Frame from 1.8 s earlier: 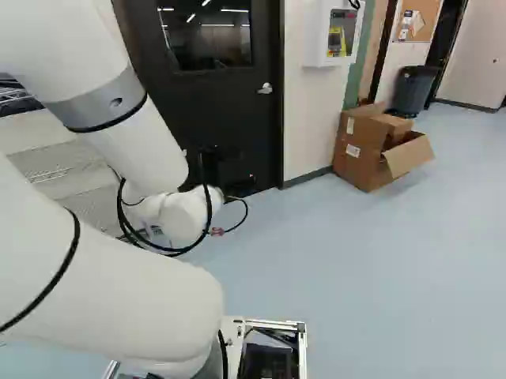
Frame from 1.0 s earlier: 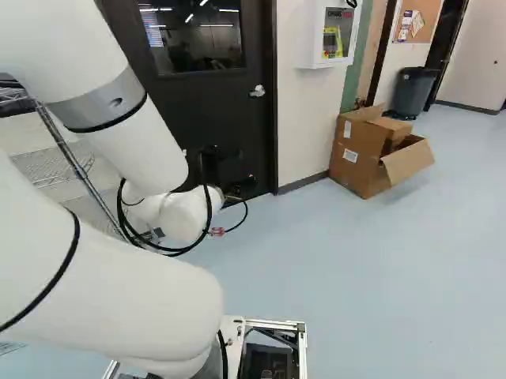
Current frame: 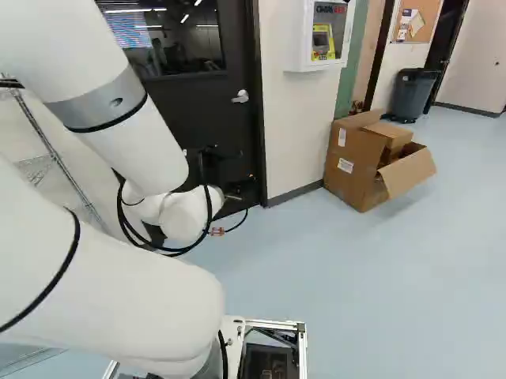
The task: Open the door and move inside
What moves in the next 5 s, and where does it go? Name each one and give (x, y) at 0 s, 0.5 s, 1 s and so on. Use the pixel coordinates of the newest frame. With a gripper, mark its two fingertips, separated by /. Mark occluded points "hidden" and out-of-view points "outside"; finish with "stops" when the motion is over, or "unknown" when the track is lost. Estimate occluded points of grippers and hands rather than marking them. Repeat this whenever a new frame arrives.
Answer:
black door with window and lever handle: (174, 107) (163, 110) (164, 113) (179, 116) (181, 119) (175, 122) stops
black robot gripper: (250, 178)/(255, 180) (250, 178)/(255, 180) (250, 178)/(255, 180) (250, 178)/(255, 180) (250, 178)/(255, 180) (250, 178)/(255, 180) (250, 177)/(255, 179) (250, 166)/(256, 167) (251, 151)/(256, 152) (250, 137)/(256, 139) (250, 124)/(255, 126)

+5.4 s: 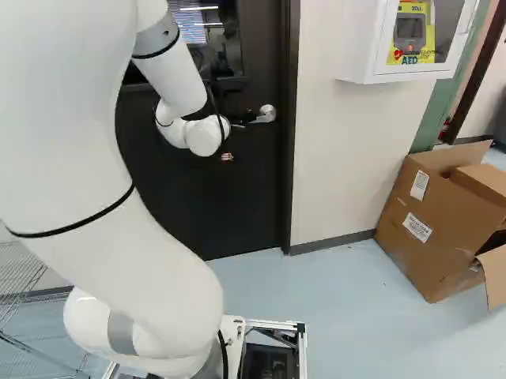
black robot gripper: (250, 114)/(255, 116) (250, 111)/(255, 112) (249, 113)/(254, 115) (247, 121)/(253, 123) (248, 129)/(253, 131) (248, 135)/(254, 137) (249, 137)/(254, 139) (250, 134)/(255, 136) (252, 127)/(257, 128) (254, 116)/(259, 118) (255, 113)/(261, 115)

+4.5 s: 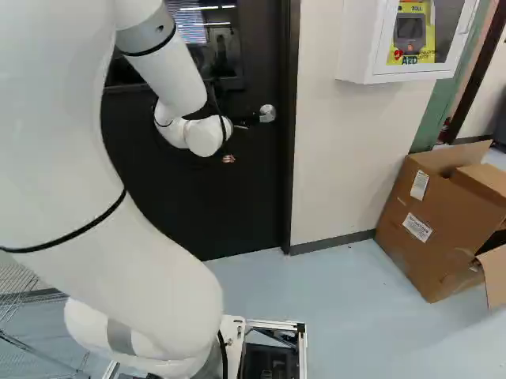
black robot gripper: (254, 116)/(259, 118) (255, 113)/(261, 115) (256, 113)/(262, 114) (256, 121)/(262, 122) (256, 129)/(262, 130) (256, 137)/(262, 139) (256, 143)/(262, 144) (256, 142)/(261, 143) (256, 135)/(262, 137) (256, 127)/(262, 128) (256, 117)/(262, 119)

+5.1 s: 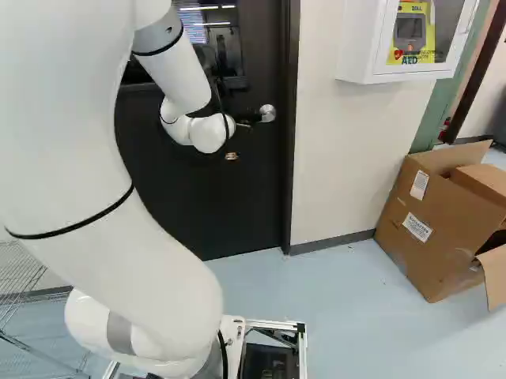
black robot gripper: (256, 115)/(262, 117) (257, 114)/(263, 116) (259, 115)/(264, 117) (259, 124)/(265, 126) (259, 133)/(265, 135) (259, 136)/(265, 138) (259, 135)/(265, 137) (258, 134)/(263, 135) (252, 132)/(257, 133) (243, 130)/(249, 132) (235, 128)/(240, 130)

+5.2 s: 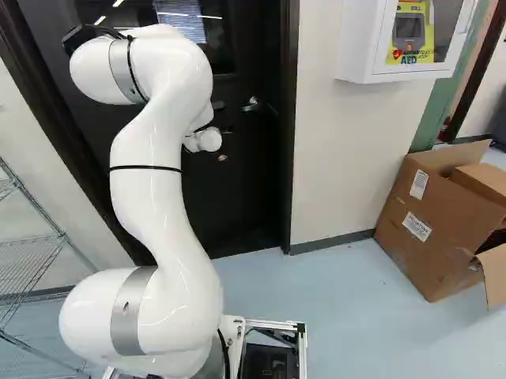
black robot gripper: (232, 127)/(237, 129) (229, 127)/(235, 129) (231, 129)/(236, 130) (233, 130)/(238, 132) (235, 133)/(241, 135) (238, 137)/(244, 138) (241, 141)/(246, 143) (244, 146)/(249, 147) stops

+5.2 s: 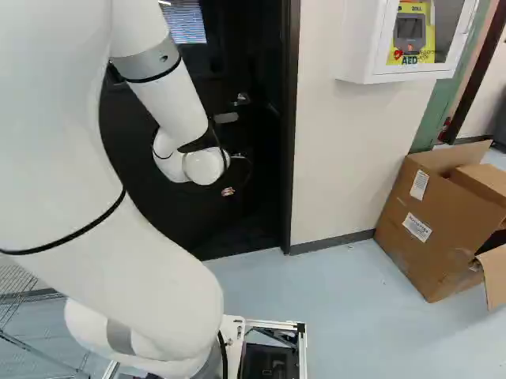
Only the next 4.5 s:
black door with window and lever handle: (164, 111) (165, 112) (168, 114) (168, 118) (167, 122) (167, 126) (166, 130) stops
black robot gripper: (245, 148)/(251, 149) (245, 148)/(251, 149) (245, 148)/(251, 149) (245, 148)/(251, 149) (245, 148)/(251, 149) (245, 148)/(251, 149) (245, 147)/(251, 149) (244, 146)/(250, 148) (240, 144)/(245, 145) (231, 140)/(237, 142)

